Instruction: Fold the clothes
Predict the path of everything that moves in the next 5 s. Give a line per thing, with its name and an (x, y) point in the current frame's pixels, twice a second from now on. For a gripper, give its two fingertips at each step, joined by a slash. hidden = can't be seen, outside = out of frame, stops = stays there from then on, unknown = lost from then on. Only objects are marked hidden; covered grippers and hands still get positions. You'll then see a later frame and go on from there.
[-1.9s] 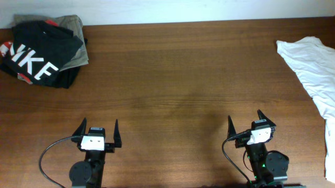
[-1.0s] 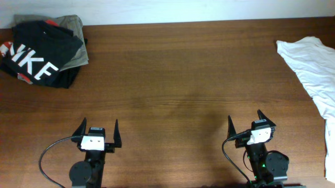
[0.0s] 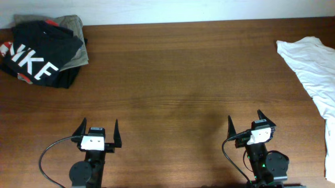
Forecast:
white T-shirt: (321, 78) (321, 78) (321, 78) (321, 78) (321, 78) (321, 78) (321, 78) (305, 78) (245, 75) (185, 72) (185, 72)
robot's right gripper: (230, 116)/(257, 111) (206, 139)/(226, 116) (244, 81)/(279, 75) (299, 45)/(334, 46) outside (333, 70)/outside outside outside (222, 22)/(222, 22) (121, 68)/(134, 61) (207, 68)/(231, 72)

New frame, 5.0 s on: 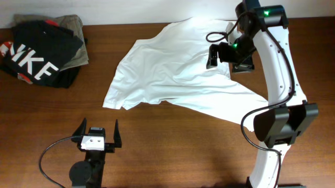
robot's left gripper: (87, 119)/(116, 121) (87, 119)/(115, 121) (87, 119)/(116, 121) (87, 119)/(115, 121) (87, 119)/(115, 121) (87, 119)/(115, 121) (87, 119)/(115, 121) (87, 119)/(115, 121) (87, 119)/(115, 121) (87, 119)/(115, 121) (97, 114)/(126, 122)
robot's right gripper: (207, 68)/(231, 72) (197, 70)/(221, 79) (262, 72)/(285, 88) (234, 95)/(253, 103) (231, 92)/(249, 99) (229, 100)/(249, 100) (231, 99)/(251, 102) (232, 102)/(246, 104) (238, 105)/(239, 105) (244, 95)/(244, 95) (221, 93)/(221, 93)

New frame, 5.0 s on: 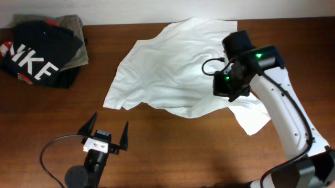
white T-shirt: (185, 74) (185, 74) (185, 74) (185, 74) (184, 78) (181, 100) (177, 122) (169, 94) (159, 20) (167, 62) (173, 91)
robot's left gripper: (97, 114)/(126, 122) (96, 93)/(122, 96) (91, 100)/(110, 96) (97, 103)/(114, 98) (107, 103)/(107, 103) (91, 71)/(91, 71) (13, 103)/(13, 103) (49, 48)/(49, 48) (21, 14)/(21, 14) (82, 77)/(82, 77) (100, 119)/(100, 119)
robot's right gripper: (221, 93)/(221, 93) (218, 92)/(218, 92) (218, 93)/(218, 93) (218, 94)/(218, 94) (218, 93)/(218, 94) (228, 77)/(229, 77) (294, 79)/(295, 79) (254, 32)/(254, 32) (323, 29)/(324, 29) (268, 70)/(268, 70) (265, 127)/(266, 127)

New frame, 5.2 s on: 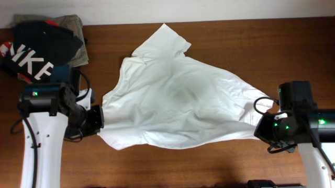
white T-shirt: (175, 98) (176, 99) (181, 103) (184, 102) (185, 103) (185, 103) (185, 103) (185, 102) (185, 102) (174, 97) (161, 93)
robot's left gripper: (100, 130)/(100, 130) (102, 129)/(102, 129) (93, 127)/(93, 127) (96, 96)/(96, 96) (108, 85)/(108, 85) (115, 79)/(115, 79) (114, 72)/(119, 70) (116, 95)/(118, 95) (121, 103)/(121, 103) (111, 100)/(111, 100) (83, 113)/(83, 113)
robot's right gripper: (263, 135)/(263, 135) (267, 135)/(267, 135) (269, 152)/(270, 152) (261, 162)/(261, 162) (258, 170)/(258, 170) (258, 150)/(258, 150) (257, 132)/(264, 139) (240, 130)/(249, 135) (232, 144)/(237, 147) (229, 144)/(235, 149) (235, 100)/(244, 104)

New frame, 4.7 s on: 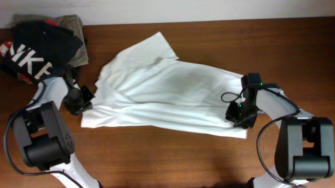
white T-shirt: (163, 93) (158, 94) (156, 94) (164, 95) (169, 96) stops
robot's left gripper: (91, 107)/(91, 107) (77, 99)/(77, 99) (90, 101)/(90, 101) (90, 101)/(90, 101) (102, 112)/(117, 104) (118, 120)/(131, 114) (125, 113)/(126, 113) (129, 97)/(129, 97) (131, 86)/(136, 84) (105, 88)/(118, 82) (114, 101)/(125, 94)
robot's right gripper: (226, 122)/(234, 126) (242, 103)/(247, 105) (230, 112)/(239, 116) (248, 121)/(248, 121) (254, 108)/(278, 120) (254, 106)/(277, 118) stops

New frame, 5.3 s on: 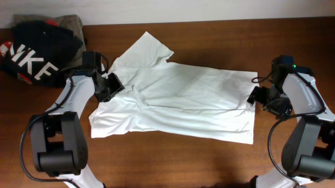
robot's left gripper: (114, 94)/(123, 87) (111, 99)/(119, 93) (114, 90)/(116, 89) (121, 77)/(122, 76) (140, 30)/(157, 32) (155, 44)/(170, 49) (157, 48)/(171, 53) (142, 43)/(156, 46) (147, 44)/(147, 44) (138, 52)/(138, 52) (137, 55)/(137, 55)
robot's right gripper: (253, 106)/(276, 118) (253, 106)/(276, 118) (253, 107)/(276, 119) (253, 107)/(276, 119) (250, 84)/(274, 94) (248, 90)/(272, 100) (247, 94)/(271, 104) (247, 93)/(271, 103) (248, 83)/(272, 92) (247, 75)/(269, 80) (245, 73)/(260, 75)

